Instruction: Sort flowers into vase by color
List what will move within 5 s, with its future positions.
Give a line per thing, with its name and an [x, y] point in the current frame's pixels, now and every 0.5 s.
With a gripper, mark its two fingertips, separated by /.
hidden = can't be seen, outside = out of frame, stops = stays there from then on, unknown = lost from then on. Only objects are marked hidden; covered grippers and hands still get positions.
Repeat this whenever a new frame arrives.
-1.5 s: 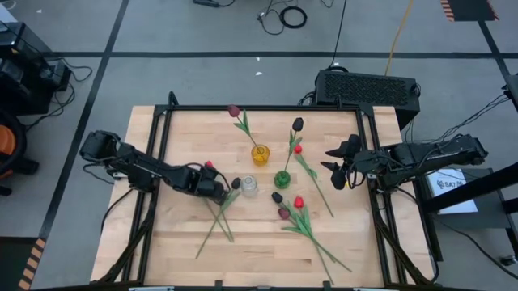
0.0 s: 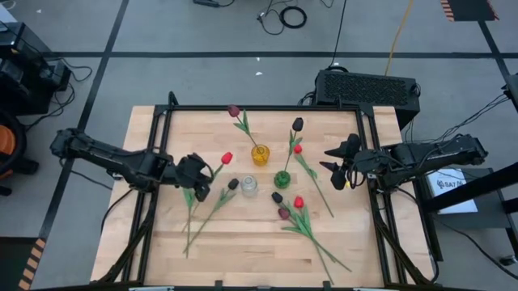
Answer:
red tulip: [208, 185] [220, 170] [232, 155] [243, 142] [249, 143] [249, 149] [243, 168] [247, 175] [253, 178] [256, 183] [259, 188]
clear glass vase: [249, 186] [249, 186] [249, 186] [249, 188] [248, 198] [248, 209] stops
robot's left gripper: [211, 179]/[212, 180] [227, 176]/[227, 177] [228, 150]/[228, 151] [245, 149]/[245, 150] [249, 150]/[249, 151] [247, 154]/[247, 155] [240, 175]/[240, 176] [246, 178]/[246, 179] [252, 178]/[252, 179] [250, 180]/[252, 193] [235, 199]/[235, 217]

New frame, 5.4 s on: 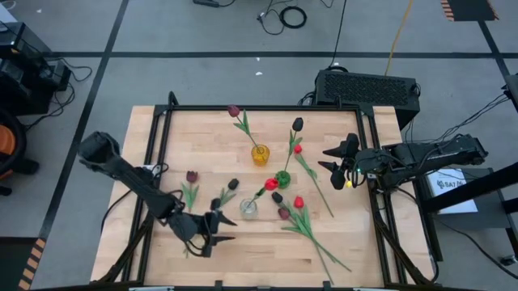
robot's left gripper: [236, 227]/[234, 239] [246, 225]/[245, 227] [249, 212]/[249, 214] [249, 209]/[249, 211] [247, 216]/[247, 218] [246, 215]/[246, 217] [240, 219]/[240, 222] [227, 214]/[227, 217] [208, 195]/[213, 201] [186, 189]/[193, 193] [185, 187]/[192, 191]
robot's right gripper: [319, 162]/[323, 153] [319, 162]/[323, 153] [319, 162]/[323, 153] [323, 164]/[328, 155] [316, 173]/[322, 166] [314, 183]/[319, 176] [314, 188]/[319, 180] stops

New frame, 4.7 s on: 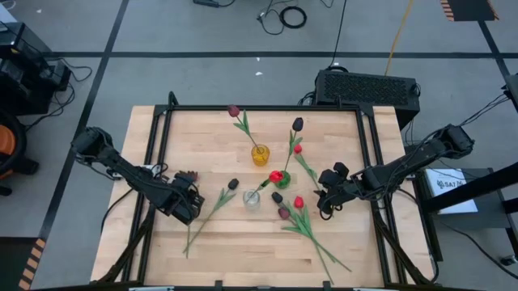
purple tulip: [190, 202] [190, 202] [190, 202] [190, 202] [190, 197] [191, 176] [212, 138] [238, 118] [263, 111] [266, 114] [268, 118]
robot's left gripper: [185, 186]/[192, 190] [185, 186]/[191, 189] [190, 187]/[190, 188] [188, 186]/[193, 189] [191, 186]/[192, 187] [201, 164]/[201, 164] [223, 130]/[223, 130] [249, 114]/[249, 115] [266, 103]/[266, 103] [269, 105]/[270, 105] [275, 111]/[275, 111]

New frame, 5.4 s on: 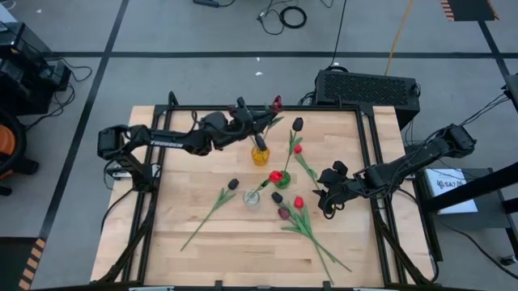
purple tulip: [304, 232] [304, 232] [304, 232] [304, 232] [304, 232] [304, 232] [304, 232] [304, 232] [305, 229] [306, 222] [307, 215]
black tulip: [298, 221] [298, 221] [298, 221] [298, 221] [298, 221] [298, 221] [298, 221] [298, 221] [299, 220] [299, 215] [299, 211]
red tulip: [309, 230] [309, 230] [309, 230] [309, 230] [309, 230] [309, 230] [309, 230] [309, 230] [311, 226] [316, 217] [320, 207]
robot's left gripper: [276, 113]/[276, 113] [274, 113]/[278, 121] [268, 124]/[273, 136] [255, 130]/[259, 142] [247, 143]/[249, 157] [247, 145]/[249, 159] [243, 141]/[244, 157] [230, 167]/[229, 183] [225, 183]/[224, 199] stops
robot's right gripper: [313, 191]/[317, 182] [313, 191]/[317, 182] [312, 194]/[315, 185] [303, 222]/[304, 213] [291, 223]/[293, 216] [292, 223]/[293, 217] [292, 223]/[293, 217] [292, 223]/[294, 217] [289, 225]/[290, 219] [289, 218]/[289, 217] [291, 203]/[291, 203]

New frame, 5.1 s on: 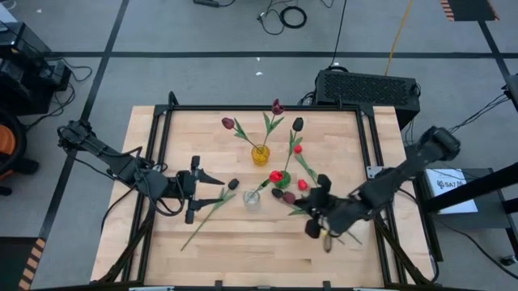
purple tulip: [308, 213] [320, 192] [315, 141] [291, 124] [274, 123] [264, 123] [257, 126] [256, 128] [255, 130] [255, 134] [261, 133]
robot's left gripper: [225, 184]/[224, 200] [226, 183]/[225, 199] [234, 176]/[235, 192] [236, 176]/[237, 191] [236, 177]/[236, 192] [236, 181]/[236, 196] stops
robot's right gripper: [294, 203]/[294, 203] [310, 189]/[310, 188] [319, 127]/[319, 126] [291, 113]/[291, 113] [267, 117]/[267, 116] [260, 114]/[260, 114] [253, 116]/[253, 116] [253, 116]/[253, 116] [249, 121]/[249, 120] [246, 127]/[248, 123] [255, 135]/[259, 123]

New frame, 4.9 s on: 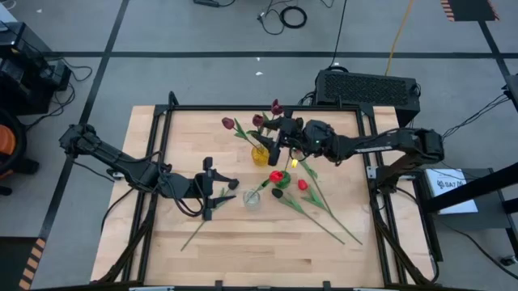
purple tulip: [260, 133] [265, 133] [270, 134] [270, 134] [268, 138] [264, 143] [262, 147] [264, 148] stops
robot's right gripper: [252, 134]/[256, 123] [264, 139]/[270, 125] [268, 142]/[274, 126] [270, 140]/[275, 124] [269, 144]/[272, 131] [267, 154]/[269, 137] [267, 158]/[268, 143] [268, 157]/[271, 137] [274, 157]/[275, 143] [287, 160]/[288, 148] [302, 173]/[303, 161]

